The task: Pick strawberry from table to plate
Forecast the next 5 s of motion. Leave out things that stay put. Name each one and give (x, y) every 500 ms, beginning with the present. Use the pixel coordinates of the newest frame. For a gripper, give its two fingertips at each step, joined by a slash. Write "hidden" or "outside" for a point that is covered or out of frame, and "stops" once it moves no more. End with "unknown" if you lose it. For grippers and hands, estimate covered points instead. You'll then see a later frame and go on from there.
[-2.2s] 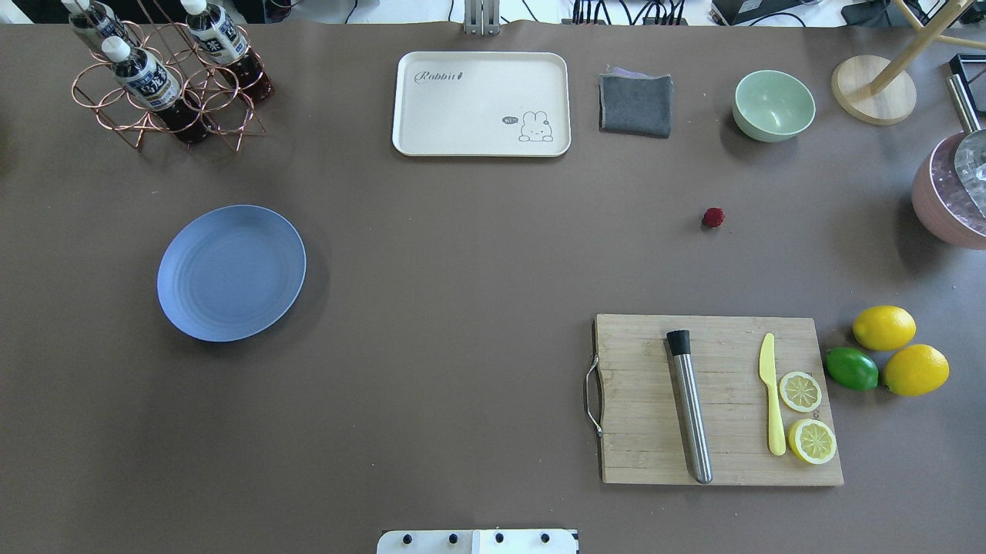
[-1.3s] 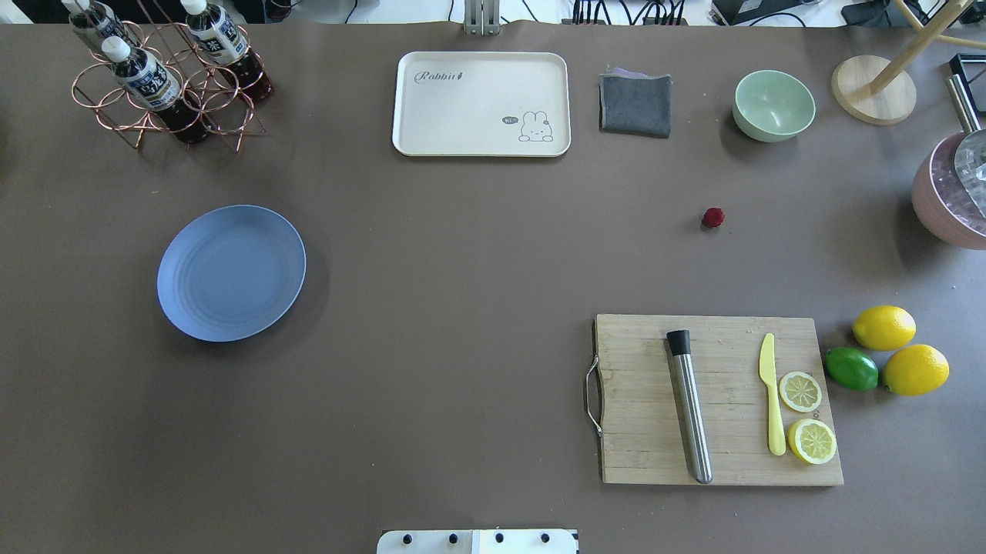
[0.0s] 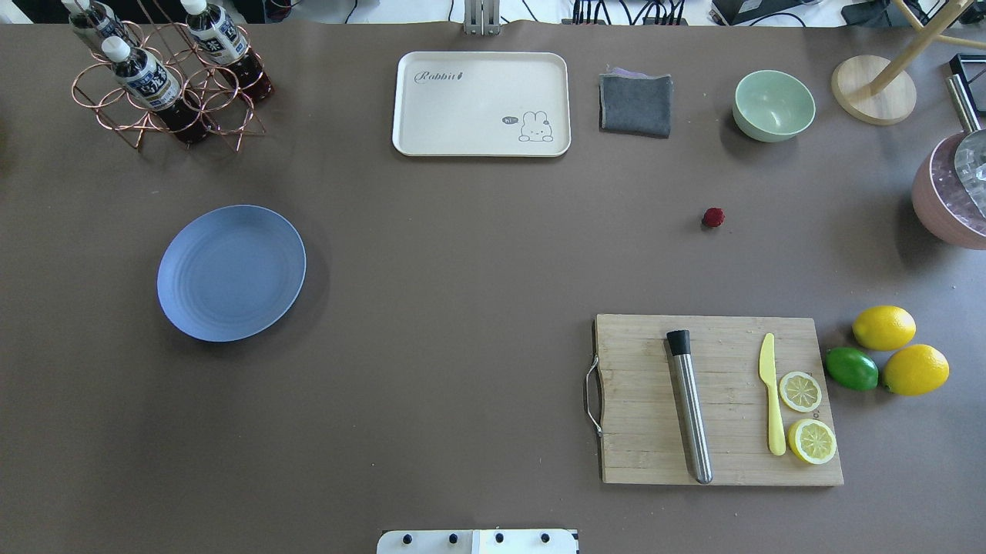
robot's left gripper: outside outside outside outside outside outside outside outside/(38, 173) (87, 210)/(136, 210) (134, 241)/(182, 243) (140, 250)/(187, 252)
robot's right gripper: outside outside outside outside outside outside outside (945, 141)/outside (881, 141)/(933, 140) (852, 151)/(904, 150) (828, 152)/(879, 153)

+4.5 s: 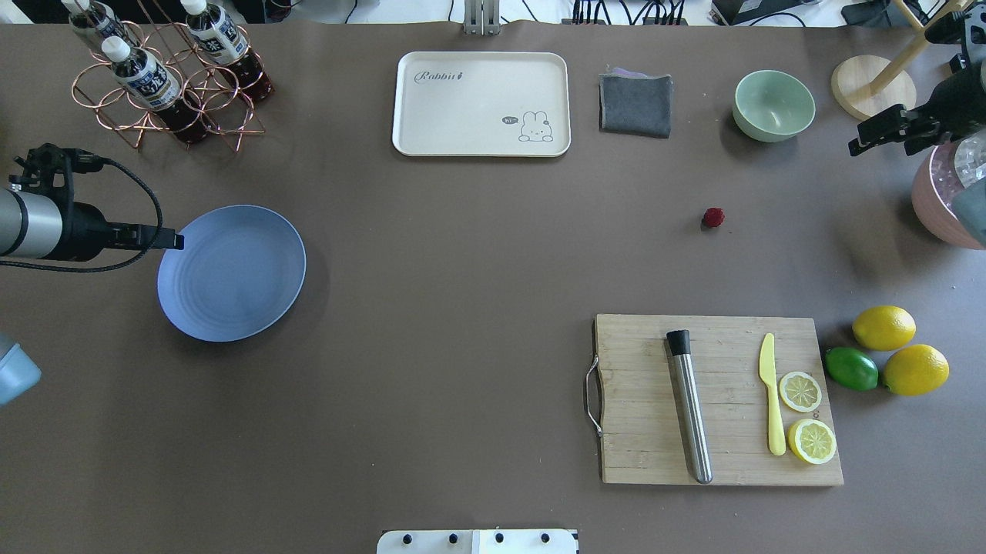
blue plate: (231, 272) (234, 273) (236, 273) (240, 274) (257, 263) (295, 214) (375, 217) (429, 248) (466, 285) (485, 307) (501, 325)
robot's left gripper: (134, 241)/(182, 242) (140, 250)/(187, 252) (158, 263)/(199, 266) (180, 269)/(197, 270) (191, 256)/(195, 256) (229, 208)/(232, 208) (308, 216)/(311, 215) (360, 251)/(362, 250) (417, 311)/(420, 310) (435, 329)/(438, 328) (432, 331)/(435, 330)
robot's right gripper: (852, 151)/(905, 150) (828, 153)/(880, 153) (813, 151)/(865, 153) (810, 151)/(861, 153) (808, 150)/(860, 152) (796, 145)/(848, 147) (754, 154)/(807, 155) (716, 194)/(769, 190) (706, 210)/(757, 207) (701, 218)/(752, 214) (695, 222)/(746, 217)

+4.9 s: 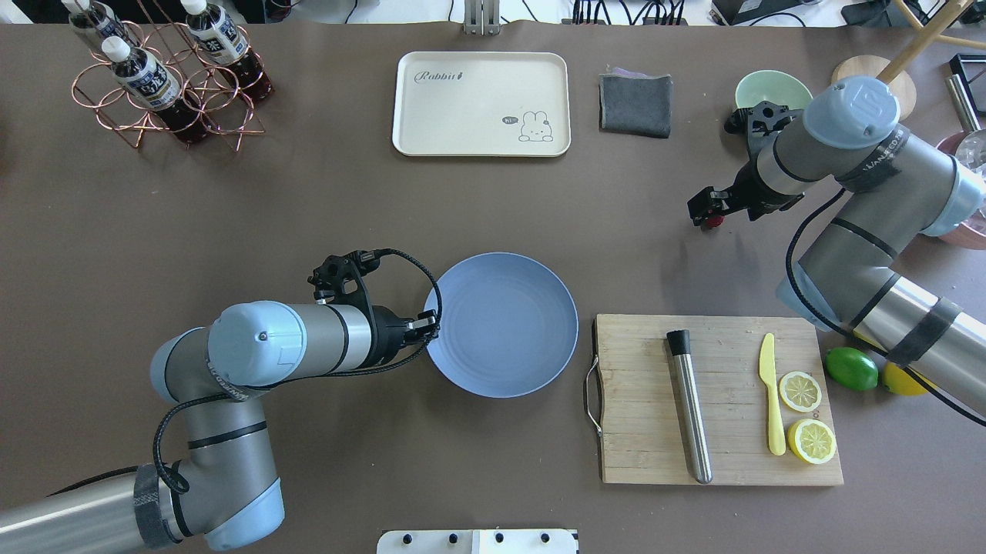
red strawberry: (713, 217) (713, 217) (713, 217) (713, 217) (712, 213) (709, 200) (682, 205) (604, 237) (555, 262) hidden hidden
robot's left gripper: (433, 331)/(435, 330) (429, 332)/(433, 331) (408, 333)/(444, 320) (401, 332)/(448, 315) (390, 308)/(439, 295) (314, 237)/(365, 237) (147, 168)/(199, 189) (14, 134)/(69, 155) outside outside outside
robot's right gripper: (695, 221)/(746, 216) (694, 223)/(745, 218) (688, 218)/(738, 213) (691, 217)/(736, 213) (701, 213)/(719, 212) (699, 197)/(718, 195) (673, 203)/(693, 202) (587, 232)/(608, 231) (512, 290)/(533, 288) (492, 319)/(514, 316) (486, 317)/(506, 315)

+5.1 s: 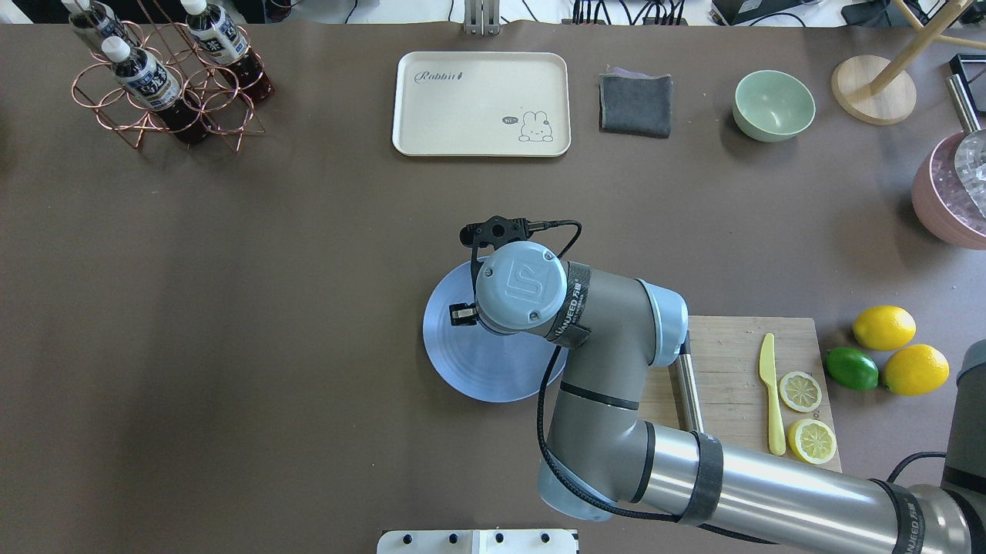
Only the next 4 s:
robot's right gripper: (485, 317)/(505, 314) (487, 317)/(507, 315) (477, 309)/(530, 303) (559, 249)/(624, 242) (808, 175)/(876, 165) outside outside outside outside

